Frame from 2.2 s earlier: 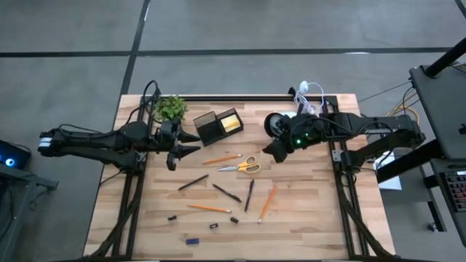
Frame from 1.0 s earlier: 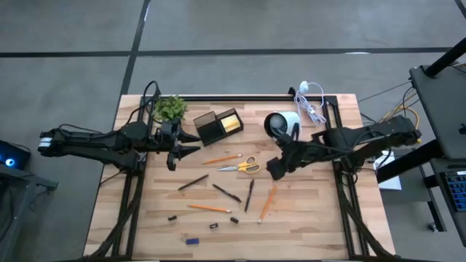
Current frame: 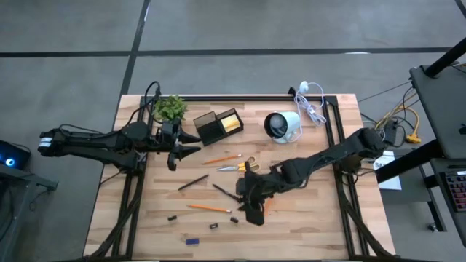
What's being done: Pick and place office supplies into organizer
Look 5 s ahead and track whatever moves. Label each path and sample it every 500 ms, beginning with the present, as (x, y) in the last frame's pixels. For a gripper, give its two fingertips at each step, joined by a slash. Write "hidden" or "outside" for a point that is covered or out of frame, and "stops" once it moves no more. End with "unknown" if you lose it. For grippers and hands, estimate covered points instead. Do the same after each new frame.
robot's right gripper: (238, 210)/(238, 204) (239, 218)/(239, 209) (237, 215)/(238, 207) (230, 210)/(233, 203) (229, 222)/(232, 213) (232, 223)/(235, 214) (231, 223)/(235, 216) (232, 222)/(235, 217) (233, 220)/(234, 219) (234, 221)/(234, 221) (235, 205)/(235, 205)

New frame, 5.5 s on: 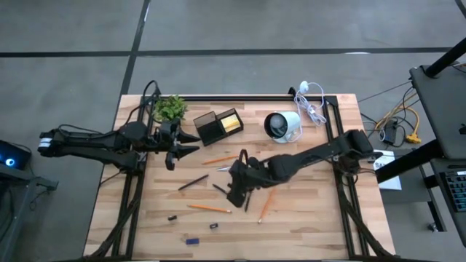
robot's left gripper: (198, 138)/(198, 145) (197, 138)/(196, 145) (196, 138)/(195, 145) (195, 135)/(195, 141) (192, 137)/(192, 143) (183, 136)/(183, 142) (169, 128)/(169, 134) stops
robot's right gripper: (232, 183)/(232, 183) (230, 165)/(230, 165) (230, 153)/(230, 153) (229, 144)/(229, 144) (222, 132)/(222, 132) (219, 122)/(219, 122) (219, 126)/(219, 126) (219, 126)/(219, 126) (218, 126)/(218, 126) (218, 130)/(218, 130) (219, 130)/(219, 130)

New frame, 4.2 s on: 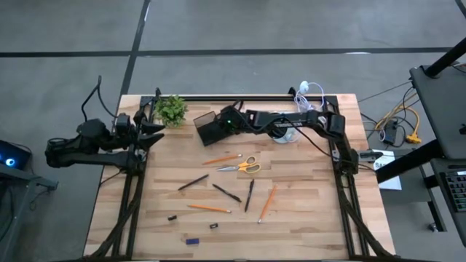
robot's right gripper: (217, 127)/(217, 127) (218, 130)/(218, 130) (219, 130)/(219, 130) (219, 127)/(219, 127) (218, 128)/(218, 128) (219, 130)/(219, 130) (218, 131)/(219, 130) (213, 129)/(216, 127) (203, 132)/(205, 130) (218, 152)/(219, 149) (222, 157)/(224, 153)

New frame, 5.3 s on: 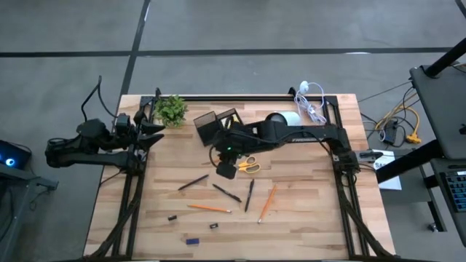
robot's right gripper: (219, 155)/(220, 150) (221, 147)/(222, 143) (234, 141)/(235, 137) (258, 146)/(258, 143) (266, 148)/(266, 144) (266, 164)/(265, 156) (278, 174)/(274, 165) (281, 191)/(275, 183) (276, 198)/(270, 192) (267, 202)/(261, 196) (270, 206)/(264, 201)

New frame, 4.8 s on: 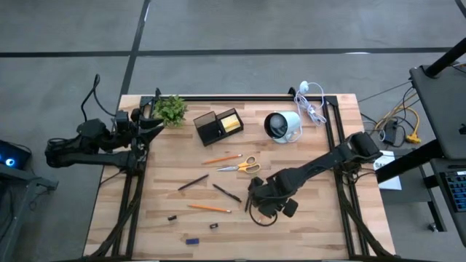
orange pencil: (267, 204) (267, 204) (267, 204) (267, 204) (267, 204) (267, 204) (266, 203) (265, 202) hidden hidden (234, 167)
robot's right gripper: (271, 206)/(264, 201) (268, 207)/(262, 203) (270, 208)/(263, 205) (270, 208)/(264, 205) (269, 208)/(263, 205) (265, 209)/(260, 206) (266, 207)/(263, 205) (265, 206)/(265, 206) (264, 206)/(264, 206) (256, 202)/(256, 202) (239, 188)/(239, 188)

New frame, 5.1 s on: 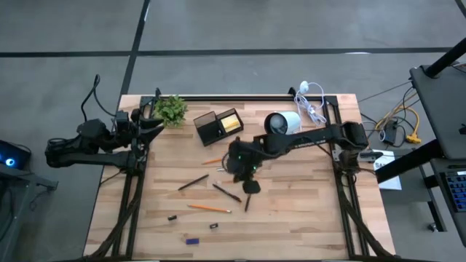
orange pencil: (234, 167) (224, 155) (213, 143) (216, 127) (210, 109) (210, 105) (208, 98) (201, 97) (200, 96) (198, 100) (194, 107)
robot's right gripper: (234, 183)/(234, 183) (217, 164)/(217, 164) (208, 140)/(208, 140) (205, 118)/(205, 118) (207, 106)/(207, 106) (208, 102)/(208, 102) (208, 94)/(208, 94) (198, 95)/(198, 95) (197, 93)/(197, 93) (198, 98)/(198, 98) (192, 104)/(192, 104)

